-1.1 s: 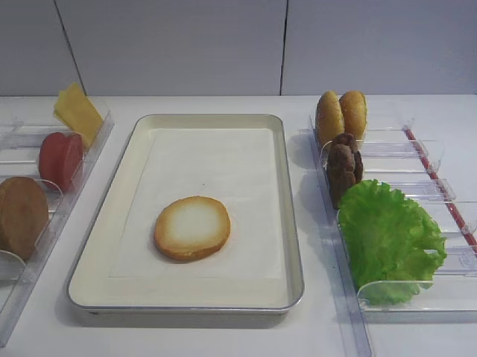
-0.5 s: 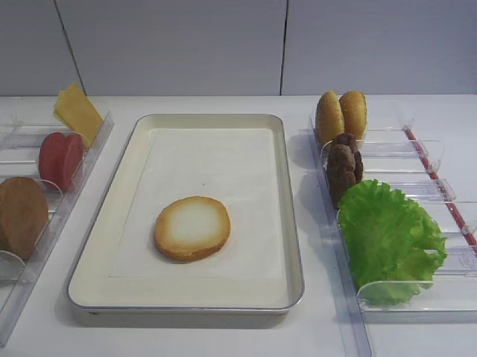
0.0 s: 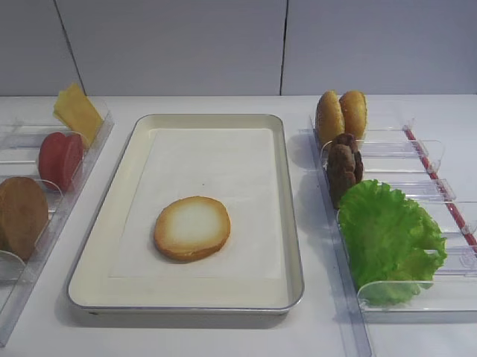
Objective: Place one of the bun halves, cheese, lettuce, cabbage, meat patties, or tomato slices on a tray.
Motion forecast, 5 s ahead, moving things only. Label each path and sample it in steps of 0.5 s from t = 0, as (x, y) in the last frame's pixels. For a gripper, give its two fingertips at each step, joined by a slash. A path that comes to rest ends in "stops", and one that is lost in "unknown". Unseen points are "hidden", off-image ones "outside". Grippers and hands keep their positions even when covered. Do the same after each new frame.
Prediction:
green lettuce leaf: (389, 237) (389, 237) (386, 236) (383, 234) (380, 231) (360, 215) (276, 195) (197, 181) (155, 195) (170, 206) (184, 218)
robot's right gripper: outside (438, 254)/(472, 261) (388, 218)/(419, 230) (377, 215)/(401, 226) (383, 221)/(388, 223) (375, 201)/(376, 202) (342, 149)/(343, 150) (186, 161)/(187, 162) (144, 177)/(146, 178) (176, 198)/(177, 198) (204, 209)/(206, 209)

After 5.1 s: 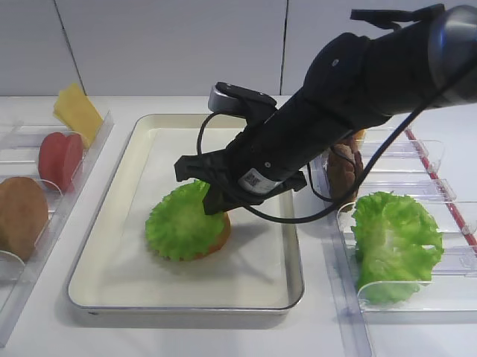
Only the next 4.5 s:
robot's right gripper: (206, 208)/(207, 208) (209, 208)/(210, 208) (202, 211)/(228, 209) (224, 190)/(258, 182) (333, 202)/(375, 186) (460, 168)/outside outside stops

